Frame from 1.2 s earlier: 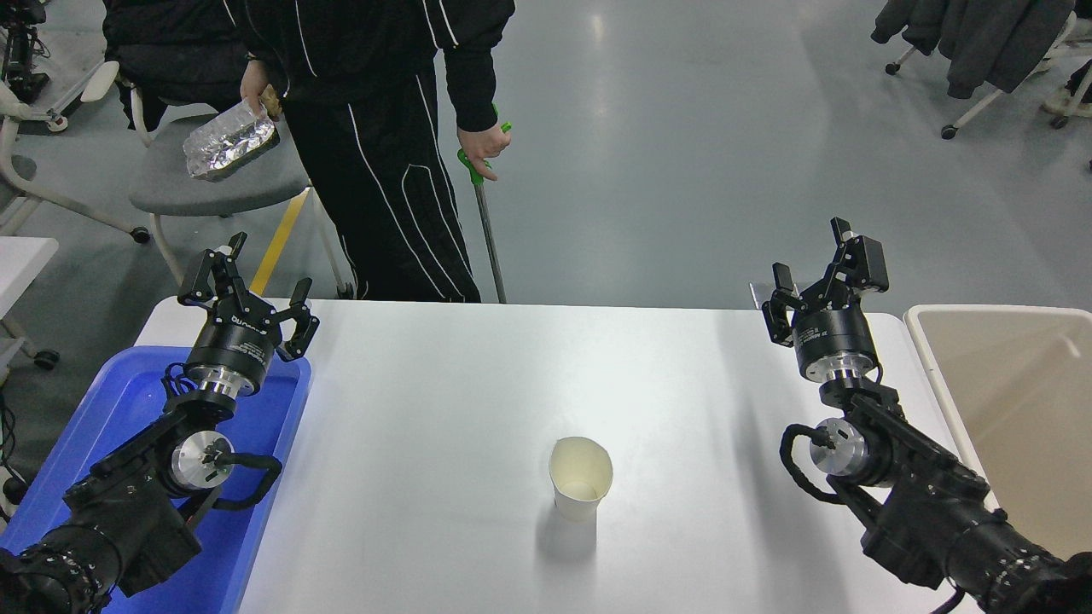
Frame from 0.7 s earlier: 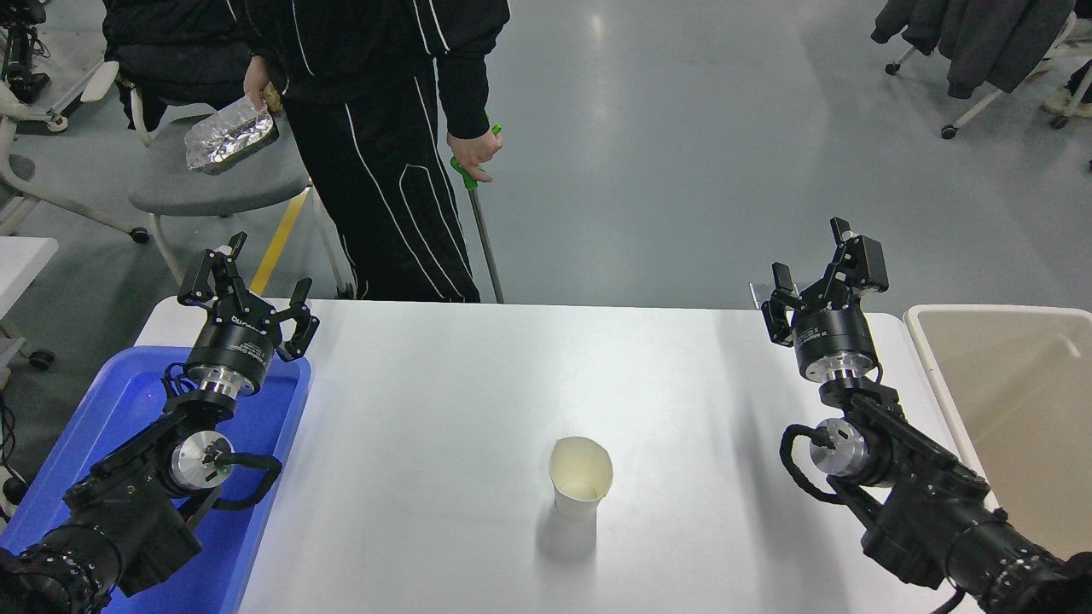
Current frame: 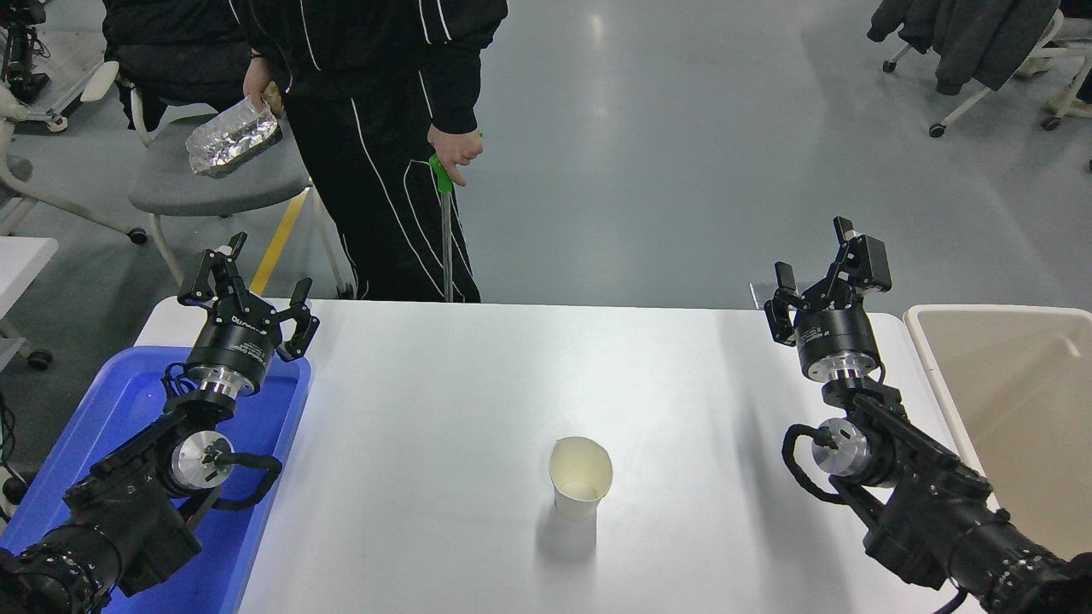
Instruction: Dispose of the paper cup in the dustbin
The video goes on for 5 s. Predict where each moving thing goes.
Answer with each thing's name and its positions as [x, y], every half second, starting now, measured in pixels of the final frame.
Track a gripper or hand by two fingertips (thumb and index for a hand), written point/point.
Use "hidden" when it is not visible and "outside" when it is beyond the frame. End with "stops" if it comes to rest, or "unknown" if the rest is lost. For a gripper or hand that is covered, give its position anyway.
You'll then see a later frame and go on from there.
white paper cup: [580, 478] [580, 478] [580, 478] [580, 478] [580, 478] [580, 478] [581, 478] [591, 475] [599, 467] [548, 378] [558, 252]
green-handled grabber stick: [447, 263] [435, 258] [443, 260] [448, 262] [427, 261] [416, 265] stops
right hand: [479, 150]/[464, 184] [476, 145]/[454, 177] [472, 145]/[453, 178] [473, 149]/[454, 179] [454, 144]/[437, 174] [440, 152]/[424, 183] [437, 162]/[423, 193] stops
robot's right gripper: [842, 215]/[787, 256] [830, 214]/[783, 258] [739, 156]/[728, 209] [595, 210]/[644, 229] [589, 385]/[637, 352] [593, 473]/[635, 432] [585, 477]/[630, 445] [613, 468]/[613, 468] [615, 468]/[615, 468] [556, 378]/[556, 378] [533, 263]/[533, 263]

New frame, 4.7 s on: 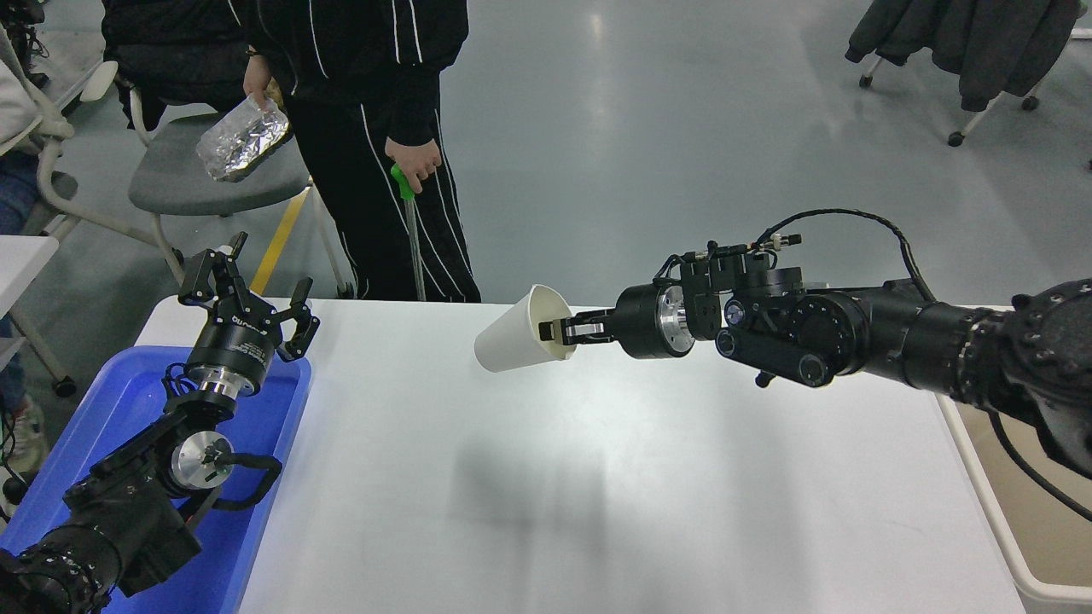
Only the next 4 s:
white paper cup: [524, 333] [581, 196] [866, 174] [1065, 286] [1070, 404] [1047, 473] hidden hidden hidden
silver foil container: [244, 140] [246, 142] [241, 140] [239, 143] [246, 146] [236, 151] [211, 159] [205, 144] [205, 131]
green-handled grabber stick: [418, 273] [418, 273] [416, 270] [413, 250] [418, 249] [420, 262] [410, 273] stops
left hand: [271, 99]/[261, 109] [273, 101]/[263, 111] [268, 99]/[258, 109] [265, 102]/[254, 112] [267, 102]/[258, 113] [257, 108]/[249, 119] [238, 115]/[229, 127] [232, 103]/[224, 114] [233, 93]/[225, 102]
right hand: [437, 162]/[420, 193] [435, 159]/[420, 189] [382, 162]/[408, 191] [379, 172]/[409, 194] [386, 177]/[415, 191] [388, 185]/[417, 195] [377, 182]/[406, 198] [369, 178]/[396, 195] [374, 170]/[398, 189]
robot's right gripper: [535, 329]/[535, 329] [575, 213]/[575, 213] [853, 173]/[853, 173] [1090, 292]/[1090, 292] outside [1072, 436]/outside [1066, 372]/outside [1030, 172]/[1052, 237] [926, 37]/[888, 115]

